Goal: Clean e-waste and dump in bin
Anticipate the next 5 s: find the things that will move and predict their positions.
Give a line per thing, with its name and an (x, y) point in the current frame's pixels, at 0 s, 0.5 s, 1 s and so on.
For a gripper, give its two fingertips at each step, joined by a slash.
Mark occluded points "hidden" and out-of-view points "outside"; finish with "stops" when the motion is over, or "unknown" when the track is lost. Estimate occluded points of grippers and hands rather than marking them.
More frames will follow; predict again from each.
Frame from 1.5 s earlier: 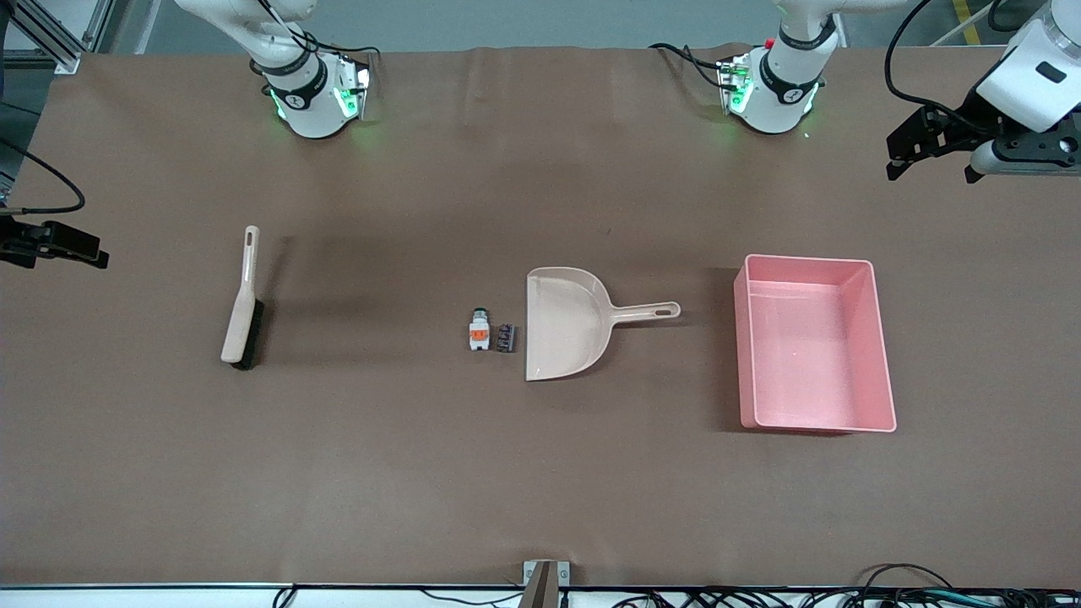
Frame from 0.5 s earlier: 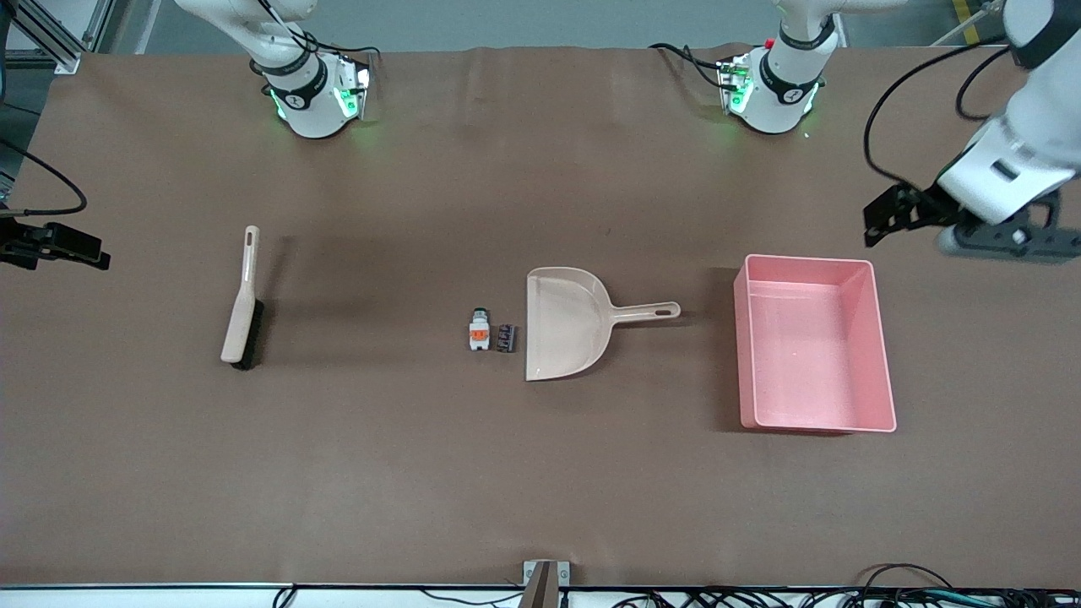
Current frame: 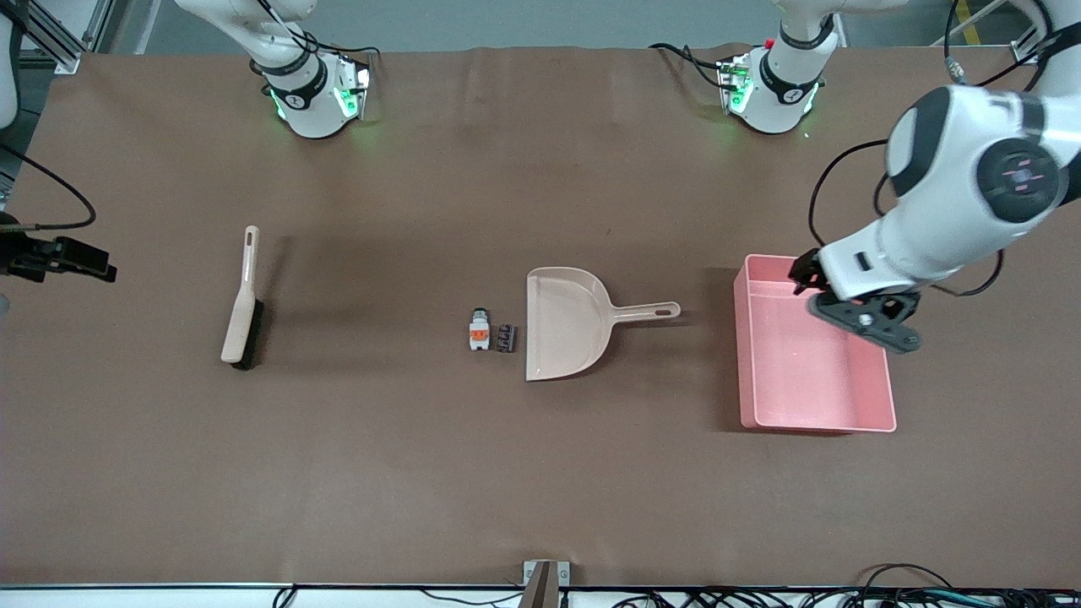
robot's left gripper: (800, 291)/(858, 317) (706, 281)/(746, 317) (655, 276)/(680, 316) (634, 286)/(645, 326) (628, 291)/(632, 327) (625, 294)/(628, 329) (624, 296)/(627, 331) (618, 296)/(620, 329) (620, 303)/(621, 331) stops
robot's right gripper: (46, 275)/(112, 275) (92, 310)/(148, 311) (131, 322)/(181, 323) (183, 312)/(228, 313) (223, 287)/(263, 289) (232, 273)/(268, 274) (238, 273)/(264, 273) (231, 275)/(257, 275) (219, 267)/(245, 268) (230, 266)/(256, 267) (241, 269)/(256, 269)

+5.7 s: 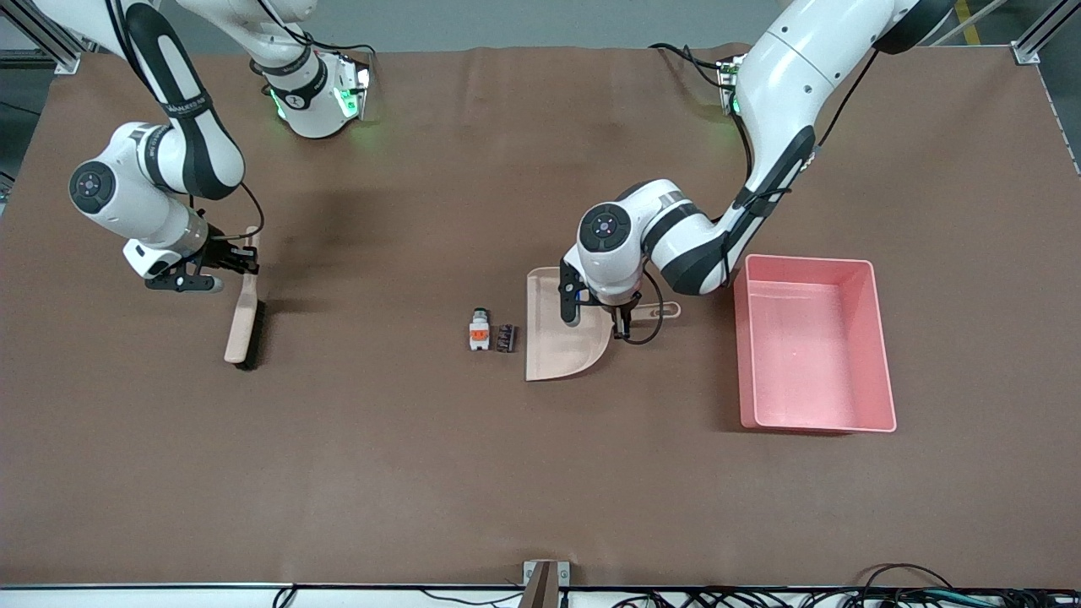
beige hand brush: (247, 307) (247, 307) (247, 308) (247, 309) (247, 309) (248, 310) (255, 316) (330, 311) (408, 307) (441, 305) (460, 304)
robot's right gripper: (243, 270)/(254, 270) (243, 270)/(254, 270) (242, 271)/(255, 271) (242, 273)/(256, 273) (244, 273)/(257, 273) (243, 275)/(255, 275) (249, 278)/(260, 279) (344, 280)/(356, 282) (416, 269)/(427, 271) (453, 269)/(464, 270) (461, 271)/(473, 272)

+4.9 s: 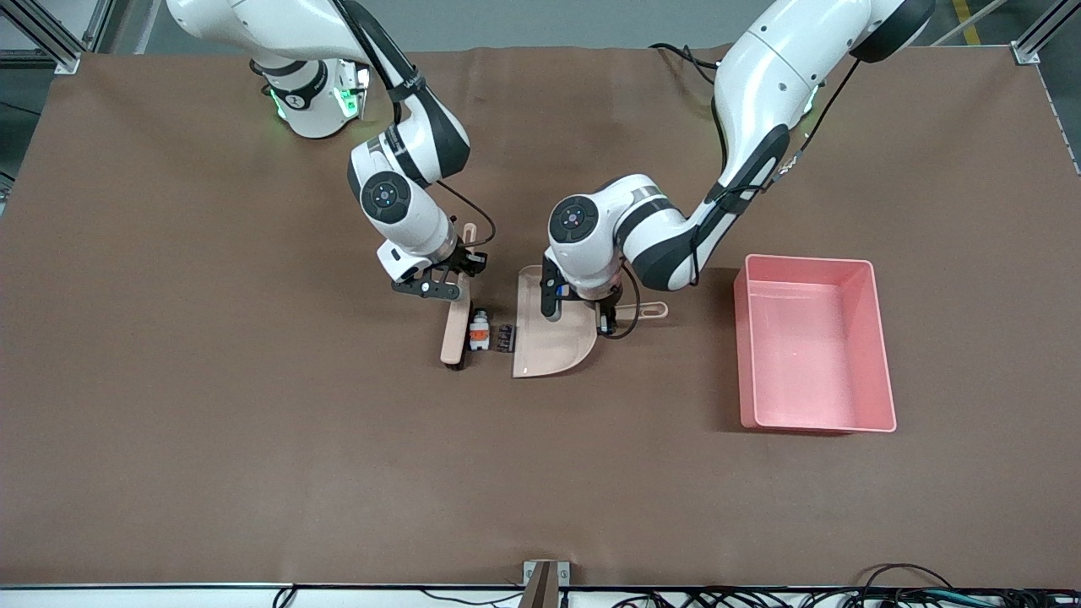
beige hand brush: (459, 304) (464, 306) (479, 309) (494, 310) (509, 311) (516, 314) (478, 324) (378, 331) (305, 323) (233, 314) (239, 313)
beige dustpan: (566, 319) (566, 319) (566, 319) (566, 319) (566, 319) (565, 321) (563, 333) (583, 354) (687, 362) (791, 370) (834, 358)
white and orange electronic part: (480, 331) (481, 331) (495, 334) (510, 336) (526, 337) (538, 339) (534, 350) (556, 371) (664, 381) (771, 390) (789, 386)
small black electronic part: (505, 338) (505, 338) (512, 339) (536, 340) (561, 341) (580, 343) (578, 353) (600, 372) (709, 378) (816, 383) (823, 369)
robot's left gripper: (611, 311)/(611, 326) (611, 311)/(611, 326) (610, 311)/(611, 326) (610, 311)/(610, 326) (610, 311)/(610, 326) (610, 311)/(610, 326) (606, 323)/(608, 338) (618, 341)/(621, 357) (716, 347)/(722, 364) (849, 347)/(857, 365) (938, 336)/(944, 354)
robot's right gripper: (461, 271)/(472, 272) (466, 274)/(477, 275) (480, 276)/(492, 278) (489, 279)/(500, 280) (512, 280)/(524, 281) (522, 279)/(533, 280) (480, 288)/(492, 289) (363, 296)/(375, 298) (246, 289)/(257, 291) (236, 278)/(248, 280) (243, 278)/(254, 279)

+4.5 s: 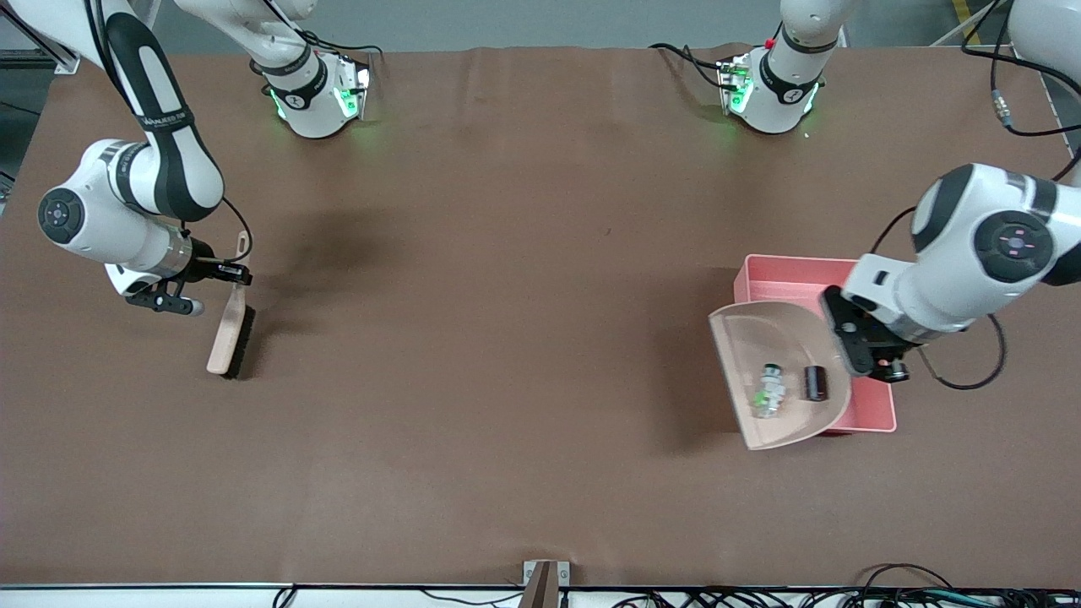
beige hand brush: (233, 314) (239, 313) (244, 313) (249, 312) stops
beige dustpan: (790, 370) (833, 358) (876, 346) (854, 344) (787, 348) (720, 352) (651, 341) (583, 323) stops
white and orange electronic part: (770, 390) (789, 386) (808, 382) (805, 383) (786, 387) (767, 392) stops
small black electronic part: (816, 383) (823, 369) (830, 355) (817, 349) (790, 349) (763, 348) (753, 348) stops
robot's left gripper: (847, 347)/(855, 365) (937, 336)/(943, 354) (963, 325)/(968, 344) (949, 330)/(953, 349) (928, 347)/(935, 367) (795, 342)/(800, 361) (688, 324)/(689, 341) (629, 309)/(630, 325) (625, 306)/(626, 321) stops
robot's right gripper: (236, 278)/(248, 280) (243, 278)/(254, 279) (244, 277)/(255, 278) (242, 275)/(260, 277) (228, 273)/(266, 276) (175, 273)/(219, 276) (43, 271)/(101, 274) (12, 252)/(79, 254) (11, 243)/(80, 245) (33, 248)/(100, 252) (28, 242)/(98, 246)

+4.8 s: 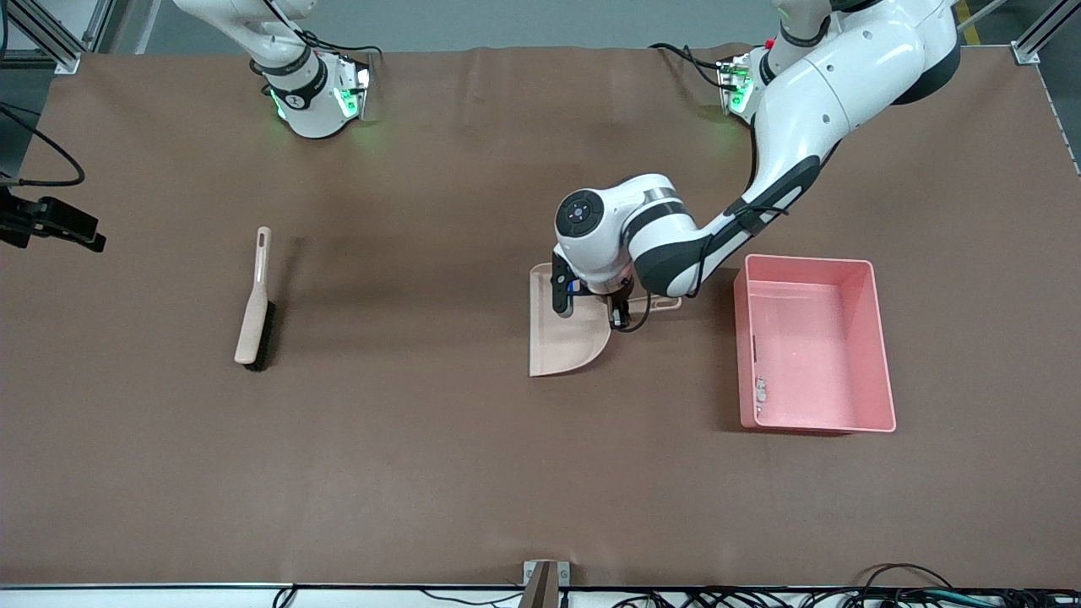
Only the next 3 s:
robot's left gripper: (625, 304)/(626, 319) (624, 296)/(628, 329) (659, 314)/(687, 356) (728, 334)/(780, 372) (826, 311)/(896, 336) (854, 251)/(928, 265) (870, 192)/(940, 194)

